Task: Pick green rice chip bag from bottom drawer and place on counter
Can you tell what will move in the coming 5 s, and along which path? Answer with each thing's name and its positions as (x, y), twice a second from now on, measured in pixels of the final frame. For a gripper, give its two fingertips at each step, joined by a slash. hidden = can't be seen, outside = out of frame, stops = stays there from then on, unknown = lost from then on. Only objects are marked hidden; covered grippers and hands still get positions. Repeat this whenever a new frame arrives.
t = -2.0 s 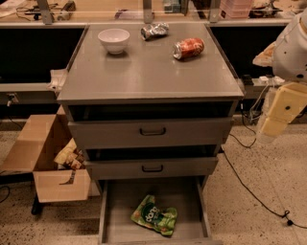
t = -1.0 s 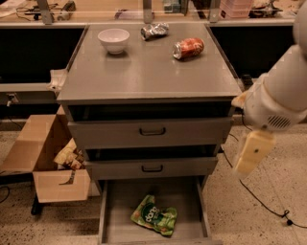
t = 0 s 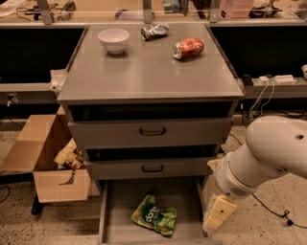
robot gripper: (208, 163)/(207, 231) (195, 175)/(197, 238) (184, 189)/(187, 243) (175, 200)/(177, 243) (172, 202)/(173, 243) (171, 200)/(169, 243) (168, 198)/(163, 237) (164, 199)/(156, 233) (162, 198)/(154, 232) (161, 199)/(154, 230) (160, 201)/(153, 229)

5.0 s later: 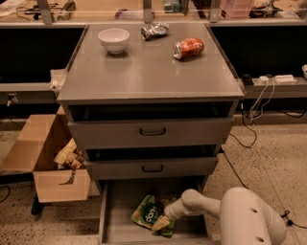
green rice chip bag: (154, 216) (160, 209) (166, 201) (170, 197) (169, 196) (169, 191) (169, 183) (169, 184) (167, 176) (164, 163) (162, 142)
robot gripper: (160, 201)/(153, 229) (166, 197)/(160, 220) (171, 193)/(166, 211) (174, 191)/(169, 206) (174, 189)/(169, 205) (174, 184)/(170, 201) (176, 174)/(174, 195) (175, 175)/(173, 196) (173, 164)/(172, 188) (171, 149)/(170, 176) (170, 127)/(169, 156)

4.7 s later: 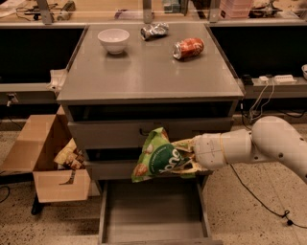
green rice chip bag: (163, 158) (161, 133) (159, 108) (159, 95) (172, 82) (188, 66) (197, 58) (202, 52) (200, 52) (198, 56) (188, 66)
robot gripper: (171, 144)/(170, 172) (169, 118)/(169, 148) (167, 93)/(167, 123) (169, 80)/(166, 112) (183, 69)/(178, 100) (200, 55)/(192, 84) (210, 48)/(199, 74) (214, 44)/(201, 67) (213, 44)/(199, 67) (214, 41)/(200, 71) (215, 30)/(201, 83)

